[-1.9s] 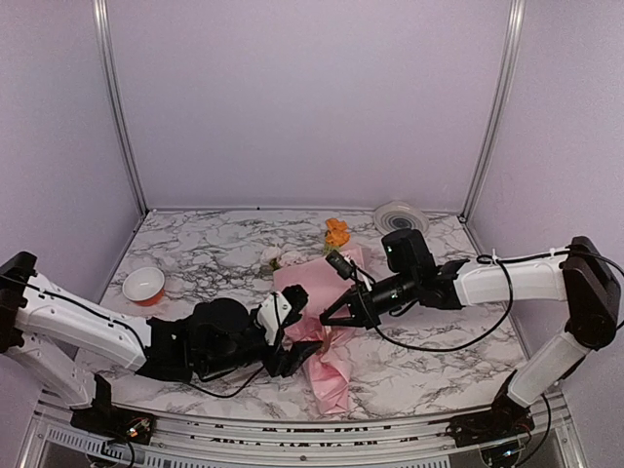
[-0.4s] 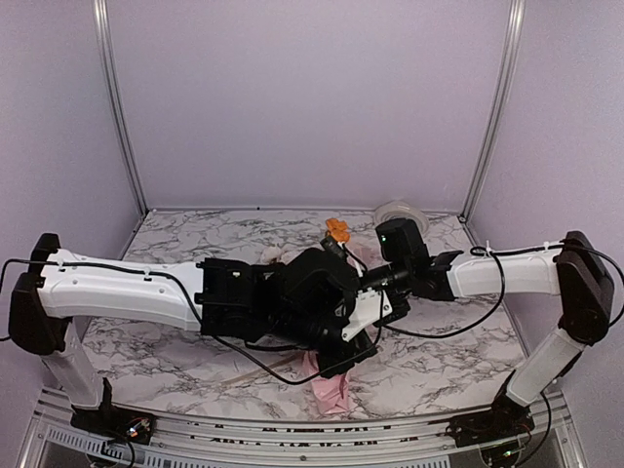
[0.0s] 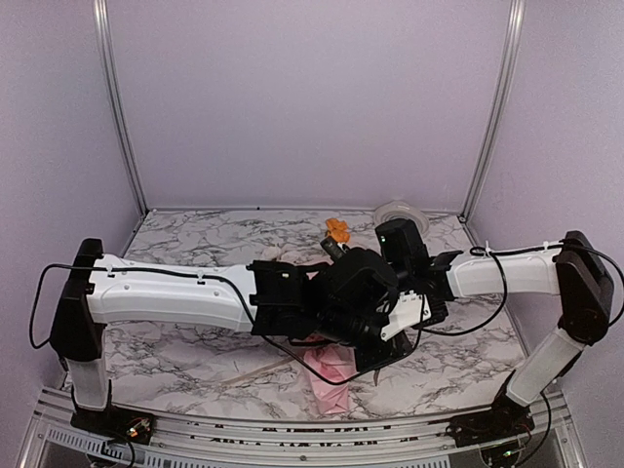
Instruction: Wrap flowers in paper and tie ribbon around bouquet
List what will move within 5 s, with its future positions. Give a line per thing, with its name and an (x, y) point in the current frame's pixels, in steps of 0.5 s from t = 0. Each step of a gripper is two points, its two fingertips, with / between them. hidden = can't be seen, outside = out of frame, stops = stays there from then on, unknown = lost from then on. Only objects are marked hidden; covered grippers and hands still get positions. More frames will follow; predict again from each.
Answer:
beige ribbon: (308, 358) (324, 361) (323, 357) (323, 357) (323, 357) (322, 357) (322, 357) (322, 357) stops
robot's left gripper: (409, 350)/(409, 351) (383, 340)/(388, 375) (282, 286)/(309, 312) (284, 316)/(307, 340) (299, 309)/(318, 332) (314, 318)/(314, 319) (306, 329)/(306, 330) (302, 335)/(302, 335) (301, 335)/(301, 335) (296, 337)/(299, 340) (266, 330)/(278, 338)
robot's right gripper: (314, 305)/(314, 305) (315, 308)/(315, 307) (312, 306)/(312, 306) (306, 302)/(307, 302) (301, 303)/(302, 302) (301, 305)/(303, 304) (316, 319)/(319, 317) (318, 338)/(322, 332) (318, 344)/(318, 344) (320, 331)/(320, 331) (319, 331)/(319, 331)

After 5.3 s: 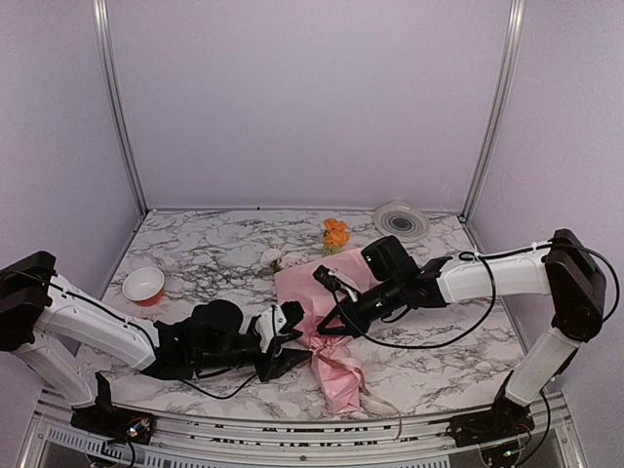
robot's left gripper: (300, 335)/(310, 353) (322, 355)/(325, 375) (325, 356)/(327, 370) (331, 359)/(333, 371) (336, 358)/(337, 368) (333, 363)/(333, 366) (322, 359)/(322, 360) (328, 362)/(329, 371) (336, 360)/(338, 370) stops

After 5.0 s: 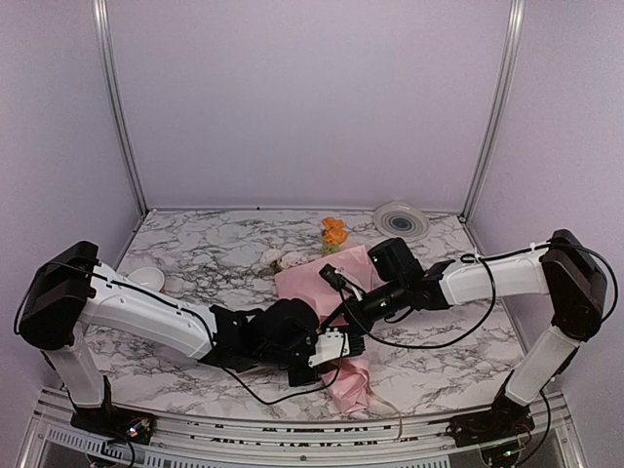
beige ribbon: (333, 360) (333, 360) (333, 358) (330, 355) (328, 353) (326, 352) (324, 352) stops
robot's left gripper: (335, 358)/(336, 369) (336, 357)/(338, 368) (332, 356)/(333, 359) (325, 360)/(325, 360) (317, 341)/(317, 341) (313, 341)/(314, 341) (317, 334)/(318, 335) (317, 332)/(318, 333) (315, 335)/(317, 337) stops
robot's right gripper: (323, 329)/(323, 329) (323, 329)/(323, 329) (323, 329)/(323, 329) (323, 328)/(323, 328) (323, 330)/(323, 329) (322, 334)/(322, 333) (321, 337)/(322, 336) (334, 319)/(339, 314) (331, 319)/(331, 319) (326, 330)/(326, 330) (319, 335)/(320, 334)

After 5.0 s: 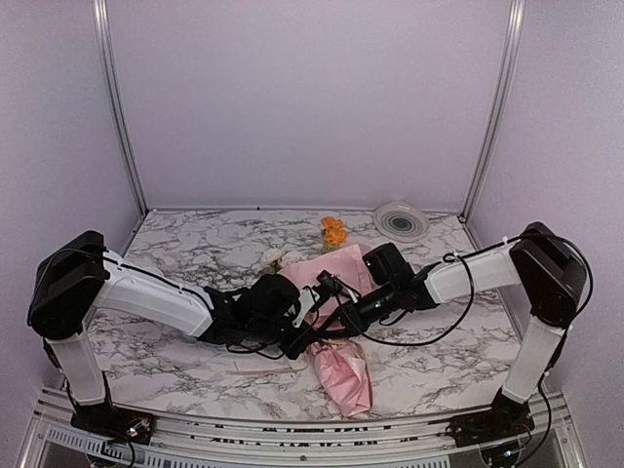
robot's left gripper: (315, 336)/(317, 338) (312, 340)/(313, 341) (309, 339)/(311, 341) (307, 338)/(307, 338) (309, 345)/(310, 345) (308, 347)/(308, 348) (302, 347)/(306, 352) (290, 341)/(297, 354) (289, 341)/(296, 354) (284, 340)/(292, 354) (311, 322)/(318, 332)
robot's right gripper: (319, 335)/(320, 334) (317, 334)/(317, 334) (320, 335)/(320, 334) (321, 344)/(324, 341) (325, 339)/(328, 337) (312, 336)/(314, 334) (315, 341)/(319, 337) (316, 342)/(322, 337) (320, 341)/(320, 341) (312, 326)/(312, 326) (328, 320)/(330, 319)

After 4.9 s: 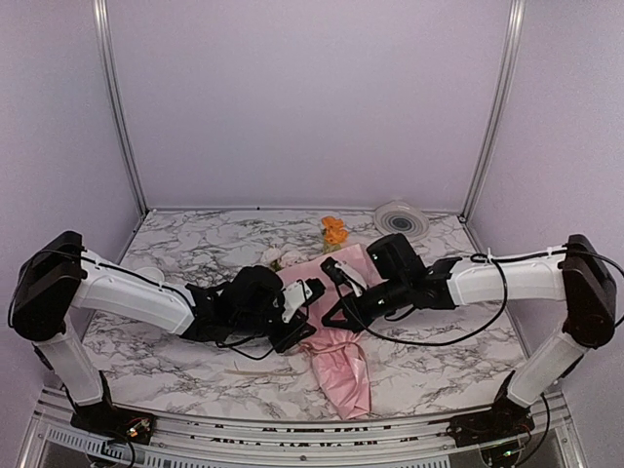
beige ribbon: (319, 355) (319, 355) (320, 355) (321, 355) (321, 354) (321, 353) (322, 353) (321, 354) (315, 357) (307, 361) (299, 366)
robot's left gripper: (306, 321)/(315, 332) (309, 334)/(316, 345) (329, 333)/(335, 351) (331, 346)/(332, 350) (328, 343)/(328, 343) (326, 341)/(326, 341) (323, 343)/(323, 343) (324, 336)/(324, 336) (315, 343)/(320, 352) (306, 311)/(310, 316) (308, 343)/(311, 346)
robot's right gripper: (323, 324)/(323, 323) (376, 324)/(380, 322) (383, 355)/(389, 353) (380, 354)/(386, 353) (380, 353)/(385, 351) (362, 320)/(366, 317) (338, 313)/(342, 309) (332, 335)/(334, 330) (334, 345)/(334, 344) (332, 367)/(332, 367) (324, 366)/(324, 366)

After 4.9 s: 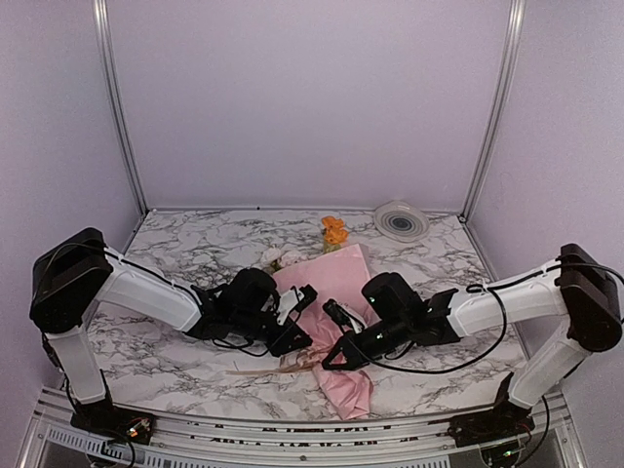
robot's left gripper: (307, 340)/(311, 343) (304, 353)/(308, 358) (308, 349)/(314, 358) (310, 350)/(317, 360) (311, 356)/(312, 357) (311, 345)/(319, 356) (308, 353)/(309, 354) (311, 346)/(312, 347) (315, 349)/(315, 349) (314, 354)/(316, 357) (302, 342)/(309, 356)
robot's right gripper: (323, 367)/(323, 367) (329, 365)/(329, 365) (329, 366)/(329, 366) (329, 366)/(329, 366) (328, 366)/(328, 366) (329, 368)/(329, 367) (328, 364)/(328, 364) (324, 356)/(324, 356) (318, 347)/(318, 347) (312, 349)/(312, 350) (311, 351)/(311, 351)

